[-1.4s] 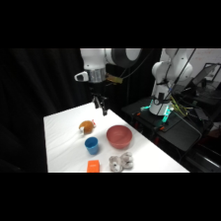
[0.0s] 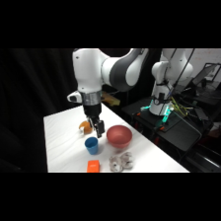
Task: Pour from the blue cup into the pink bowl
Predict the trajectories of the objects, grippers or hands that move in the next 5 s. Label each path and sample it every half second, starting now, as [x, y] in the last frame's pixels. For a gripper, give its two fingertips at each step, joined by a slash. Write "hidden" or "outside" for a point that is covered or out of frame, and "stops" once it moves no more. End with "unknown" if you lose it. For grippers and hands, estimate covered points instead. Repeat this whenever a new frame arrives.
blue cup: [92, 145] [92, 145] [92, 145] [91, 145] [90, 136] [93, 114] [107, 114] [123, 121] [132, 121] [134, 118] [134, 115]
gripper: [92, 126]/[99, 137] [93, 139]/[99, 151] [94, 144]/[99, 156] [95, 151]/[97, 155] [89, 143]/[89, 143] [94, 117]/[94, 117] [111, 117]/[111, 117] [127, 120]/[127, 121] [134, 119]/[135, 119] [137, 116]/[137, 116] [137, 112]/[138, 111]

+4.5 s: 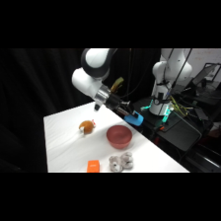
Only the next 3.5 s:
blue cup: [134, 118] [135, 114] [123, 121] [105, 122] [87, 123] [81, 131] [86, 139] [90, 142]
gripper: [136, 117]/[137, 116] [138, 112]/[138, 111] [126, 120]/[126, 120] [113, 123]/[114, 123] [90, 123]/[90, 123] [78, 135]/[78, 135] [86, 146]/[86, 146] [89, 146]/[89, 147]

